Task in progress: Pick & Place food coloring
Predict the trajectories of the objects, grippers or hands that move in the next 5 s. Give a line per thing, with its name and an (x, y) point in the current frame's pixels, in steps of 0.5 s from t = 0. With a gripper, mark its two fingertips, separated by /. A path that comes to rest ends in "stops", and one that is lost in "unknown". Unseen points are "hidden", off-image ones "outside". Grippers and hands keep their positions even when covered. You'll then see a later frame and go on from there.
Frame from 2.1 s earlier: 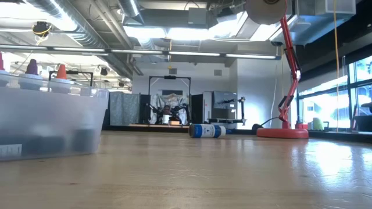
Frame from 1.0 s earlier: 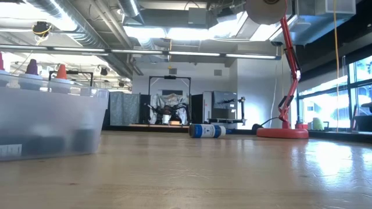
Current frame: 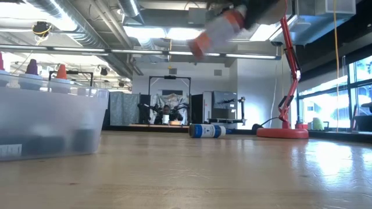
orange food coloring bottle: (219, 31) (246, 83) (249, 102) (247, 106) (245, 110) (246, 113) (239, 113) (228, 113) stops
robot's left gripper: outside outside outside outside outside outside outside outside outside (231, 42)/(237, 29) (241, 55)/(250, 43)
robot's right gripper: (245, 30)/(237, 33) (271, 83)/(256, 82) (271, 91)/(255, 90) (264, 93)/(248, 91) (260, 95)/(245, 93) (267, 101)/(251, 99) (272, 101)/(247, 98) (261, 52)/(242, 54) outside/(268, 3) (301, 0)/(294, 16) (304, 7)/(296, 21)

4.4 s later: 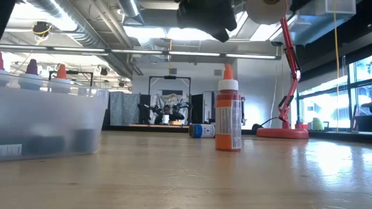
orange food coloring bottle: (228, 113) (228, 113) (228, 113) (228, 113) (228, 113) (168, 71) (89, 59) (59, 91) (62, 108) (58, 111) (56, 110)
robot's left gripper: (227, 37)/(233, 27) (243, 53)/(252, 37) (234, 71)/(242, 63) (229, 90)/(235, 88) (230, 91)/(233, 89) (171, 45)/(175, 40) (92, 24)/(100, 21) (56, 65)/(66, 66) (66, 75)/(79, 75) (73, 67)/(83, 69) (133, 35)/(141, 34)
robot's right gripper: outside/(292, 11) (304, 7)/(297, 21) (303, 7)/(296, 21) (303, 7)/(296, 21) (303, 7)/(296, 21) (297, 8)/(292, 21) (295, 7)/(291, 20) (292, 1)/(287, 17) (292, 1)/(287, 17) (292, 1)/(288, 17) (296, 9)/(292, 25)

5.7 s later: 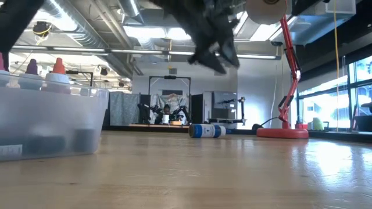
blue food coloring bottle: (208, 131) (208, 131) (207, 131) (204, 131) (200, 91) (195, 25) (175, 13) (152, 41) (128, 74) (124, 80) (124, 84)
robot's left gripper: (226, 71)/(238, 64) (220, 120)/(230, 121) (218, 130)/(226, 131) (217, 131)/(221, 132) (218, 122)/(221, 123) (212, 26)/(216, 23) outside (157, 41)/(159, 36) (139, 58)/(140, 55) (131, 71)/(132, 69) (133, 68)/(134, 65)
robot's right gripper: (296, 1)/(293, 15) (283, 16)/(282, 26) (279, 22)/(279, 31) (280, 22)/(279, 31) (280, 22)/(279, 31) (277, 22)/(277, 30) outside/(250, 10) outside (174, 6)/(180, 15) (168, 12)/(174, 22) (159, 29)/(165, 43)

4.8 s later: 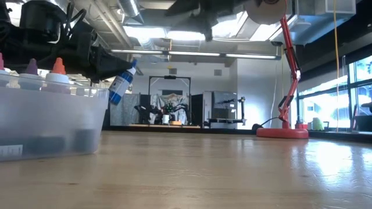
blue food coloring bottle: (122, 84) (126, 84) (130, 83) (138, 78) (142, 75) (141, 75) (142, 76) (145, 79) (166, 91) (187, 101) (204, 111)
robot's left gripper: (132, 70)/(132, 67) (139, 69)/(139, 69) (144, 71)/(145, 71) (147, 63)/(148, 63) (153, 58)/(155, 58) (153, 59)/(154, 59) (153, 60)/(154, 60) (153, 61)/(154, 60) (150, 68)/(153, 66) (153, 64)/(152, 55) (153, 65)/(152, 53)
robot's right gripper: (165, 16)/(170, 30) (147, 32)/(155, 48) (142, 56)/(153, 69) (143, 58)/(154, 70) (143, 58)/(154, 70) (145, 60)/(152, 68) (146, 61)/(152, 68) (148, 64)/(154, 71) (163, 75)/(170, 80) (194, 78)/(198, 80) (199, 96)/(202, 98)

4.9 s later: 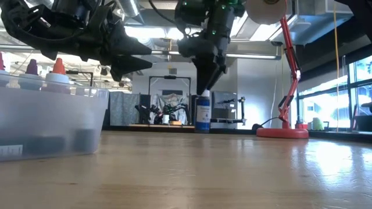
blue food coloring bottle: (203, 110) (206, 117) (206, 117) (206, 117) (206, 117) (206, 117) (206, 117) (206, 117) (205, 114) (177, 58) (109, 23)
robot's left gripper: (153, 65)/(152, 53) (153, 66)/(152, 52) (157, 58)/(155, 42) (178, 53)/(177, 41) (209, 81)/(209, 76) (207, 105)/(208, 103) (207, 103)/(208, 103) (208, 103)/(208, 102) (207, 101)/(208, 100) (179, 46)/(181, 42) (115, 9)/(118, 0)
robot's right gripper: (198, 94)/(201, 96) (201, 102)/(205, 103) (184, 71)/(191, 77) (211, 35)/(216, 42) (237, 36)/(242, 48) (239, 41)/(244, 52) (240, 42)/(245, 52) (241, 45)/(247, 54) (241, 45)/(247, 54) (235, 44)/(241, 52) (225, 35)/(231, 43)

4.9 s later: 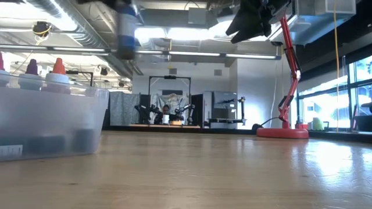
blue food coloring bottle: (126, 26) (42, 12) (30, 57) (25, 81) (25, 92) (25, 105) (25, 107) (24, 111) stops
robot's left gripper: (130, 14)/(134, 6) outside (25, 31)/(27, 27) (29, 59)/(33, 61) (30, 63)/(36, 65) (28, 77)/(35, 80) (30, 76)/(37, 80) (37, 62)/(46, 67) (78, 3)/outside outside outside
robot's right gripper: (226, 36)/(231, 43) (225, 35)/(231, 43) (221, 29)/(228, 40) (220, 27)/(227, 38) (220, 27)/(227, 38) (220, 27)/(227, 38) (220, 27)/(227, 38) (220, 27)/(227, 38) (221, 22)/(226, 34) outside/(229, 16) outside/(244, 2)

